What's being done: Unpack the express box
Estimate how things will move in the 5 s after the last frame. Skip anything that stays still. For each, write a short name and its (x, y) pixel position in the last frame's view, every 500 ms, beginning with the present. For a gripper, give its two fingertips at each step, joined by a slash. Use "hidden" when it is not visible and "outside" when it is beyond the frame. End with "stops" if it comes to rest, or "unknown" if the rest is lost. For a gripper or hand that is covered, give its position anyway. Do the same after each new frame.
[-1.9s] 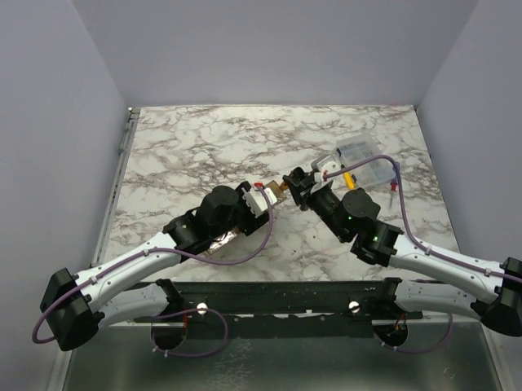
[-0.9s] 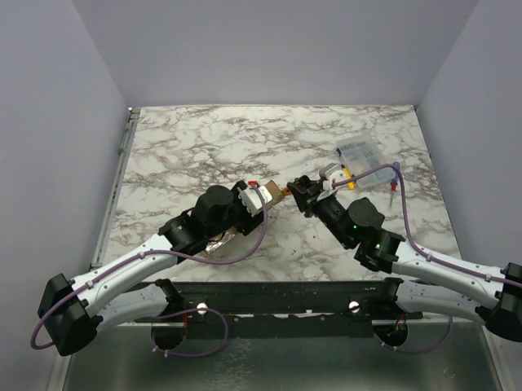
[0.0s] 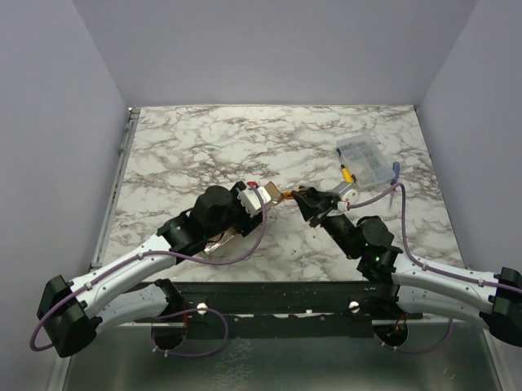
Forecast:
brown cardboard box: (241, 218) (241, 218) (241, 218) (252, 211) (267, 205) (268, 213) (268, 222) (269, 222) (293, 212) stops
orange utility knife: (299, 194) (299, 191) (300, 169) (329, 170) (335, 180) (329, 187) (322, 193) (319, 194) (329, 186) (308, 181) (270, 180)
robot's left gripper: (251, 198)/(262, 215) (252, 197)/(263, 215) (252, 197)/(264, 214) (263, 188)/(276, 202) (257, 177)/(271, 175) (246, 192)/(252, 178) (217, 210)/(231, 197) (239, 238)/(253, 228) (276, 230)/(288, 220) (227, 166)/(244, 158) (240, 180)/(252, 177)
robot's right gripper: (293, 190)/(297, 187) (291, 185)/(295, 182) (297, 162)/(302, 159) (324, 163)/(329, 162) (333, 170)/(339, 170) (331, 172)/(336, 172) (319, 183)/(324, 182) (317, 183)/(322, 182) (329, 173)/(334, 173) (301, 173)/(305, 170) (262, 174)/(265, 170)

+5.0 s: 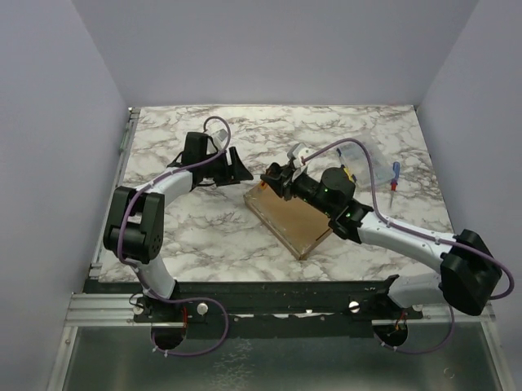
orange utility knife: (270, 180) (259, 181) (256, 184) (256, 185) (255, 186) (255, 187) (255, 189) (260, 191) (264, 194) (272, 202) (273, 204)
robot's left gripper: (240, 180)/(252, 176) (245, 189)/(254, 186) (247, 188)/(254, 186) (248, 188)/(254, 186) (248, 188)/(254, 186) (248, 188)/(253, 186) (248, 187)/(253, 186) (249, 186)/(254, 185) (250, 186)/(254, 185) (250, 186)/(254, 185) (230, 187)/(246, 183)
robot's right gripper: (262, 174)/(265, 171) (250, 175)/(252, 171) (246, 178)/(249, 174) (244, 180)/(247, 177) (244, 180)/(247, 177) (244, 179)/(248, 176) (245, 181)/(248, 177) (250, 185)/(253, 181) (255, 190)/(259, 186) (262, 196)/(265, 193) (264, 198)/(267, 195)

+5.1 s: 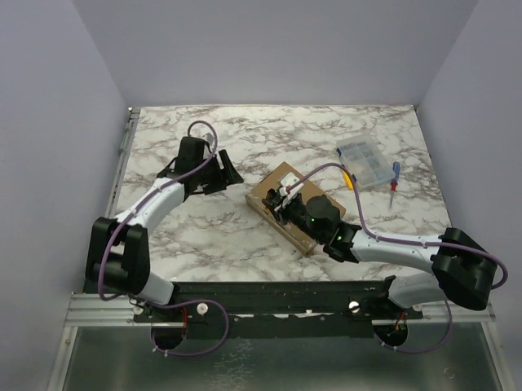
orange utility knife: (273, 204) (273, 204) (273, 204) (279, 205) (285, 210) (293, 216) (299, 226) (302, 228) (299, 226) (301, 216) (326, 189)
robot's left gripper: (227, 187)/(243, 181) (240, 211)/(249, 199) (250, 207)/(258, 198) (250, 203)/(257, 195) (250, 195)/(257, 188) (248, 191)/(255, 184) (245, 189)/(252, 182) (245, 189)/(252, 182) (234, 188)/(253, 181) (280, 205)/(291, 203) (275, 204)/(289, 203)
robot's right gripper: (264, 198)/(267, 195) (264, 198)/(267, 195) (264, 199)/(268, 196) (270, 201)/(273, 198) (278, 206)/(281, 204) (286, 211)/(289, 209) (292, 220)/(296, 218) (294, 222)/(298, 220) (291, 219)/(295, 217) (287, 212)/(291, 209) (314, 179)/(319, 177)

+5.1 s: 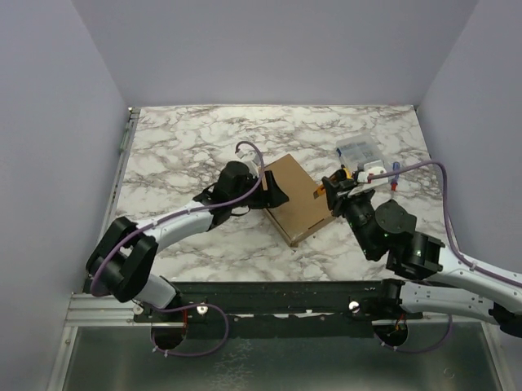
orange utility knife: (331, 183) (352, 196) (361, 212) (358, 214) (357, 218) stops
robot's left gripper: (273, 198)/(288, 198) (231, 130)/(256, 136) (219, 162)/(244, 169) (221, 164)/(246, 171) (224, 165)/(248, 172) (231, 172)/(255, 178) (249, 219)/(264, 211) (258, 219)/(271, 211) (256, 218)/(270, 210) (256, 219)/(269, 212) (249, 223)/(262, 215)
robot's right gripper: (325, 176)/(330, 175) (371, 182)/(376, 182) (362, 208)/(367, 208) (356, 208)/(361, 208) (352, 210)/(361, 209) (345, 196)/(362, 196) (310, 183)/(321, 183) (308, 185)/(320, 184) stops

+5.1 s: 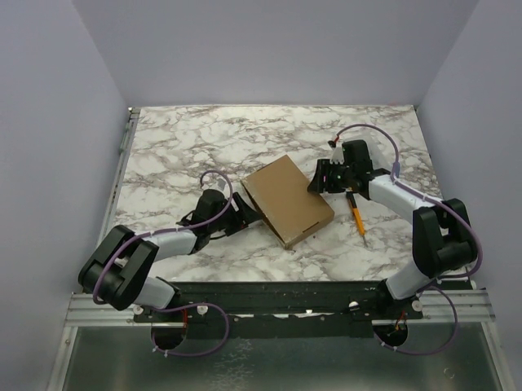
robot's left gripper: (247, 224)/(260, 216) (247, 222)/(264, 214) (260, 242)/(275, 232) (262, 246)/(277, 237) (262, 244)/(279, 234) (262, 243)/(278, 234) (258, 245)/(274, 237) (249, 248)/(267, 240) (239, 208)/(257, 197) (234, 192)/(249, 185) (231, 192)/(243, 185)

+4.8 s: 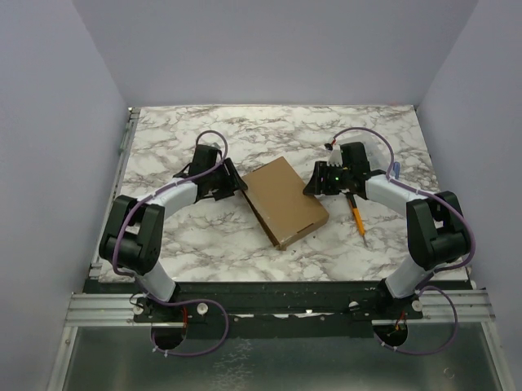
brown cardboard box: (282, 203) (281, 203) (276, 204) (272, 206) (272, 206) (272, 202) (265, 187) (246, 173) (225, 168) (216, 162) (227, 160)
robot's left gripper: (233, 192)/(245, 186) (228, 192)/(240, 185) (222, 196)/(231, 190) (214, 205)/(225, 196) (232, 224)/(242, 216) (244, 222)/(244, 222) (234, 191)/(234, 191) (217, 179)/(217, 179) (206, 168)/(206, 168) (203, 161)/(203, 161) (221, 159)/(221, 159)
robot's right gripper: (304, 191)/(314, 191) (304, 192)/(313, 191) (301, 192)/(310, 192) (301, 192)/(309, 192) (300, 192)/(309, 192) (299, 193)/(311, 192) (299, 189)/(320, 188) (255, 180)/(278, 175) (224, 171)/(248, 169) (233, 185)/(256, 184) (249, 192)/(272, 191)

